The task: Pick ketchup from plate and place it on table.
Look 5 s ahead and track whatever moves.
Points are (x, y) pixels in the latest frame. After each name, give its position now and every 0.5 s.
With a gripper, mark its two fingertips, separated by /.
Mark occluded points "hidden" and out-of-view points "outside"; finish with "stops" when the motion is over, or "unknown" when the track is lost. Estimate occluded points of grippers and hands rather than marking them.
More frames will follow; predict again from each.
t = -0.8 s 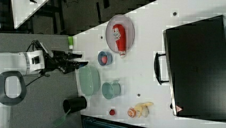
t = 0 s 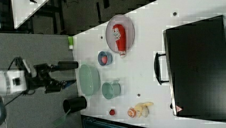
red ketchup bottle: (120, 40) (120, 40) (120, 40) (120, 40) (120, 40) (120, 40) (119, 39) (112, 39) (100, 39) (89, 39) (102, 53)
black robot gripper: (76, 81)/(67, 66) (90, 70)/(83, 61) (104, 59)/(99, 56) (115, 51)/(110, 50) (123, 46)/(119, 45) (125, 42)/(121, 41) (124, 40)/(121, 40) (117, 40)/(114, 40) (105, 41)/(103, 41) (94, 42)/(92, 42) (106, 57)/(104, 56)

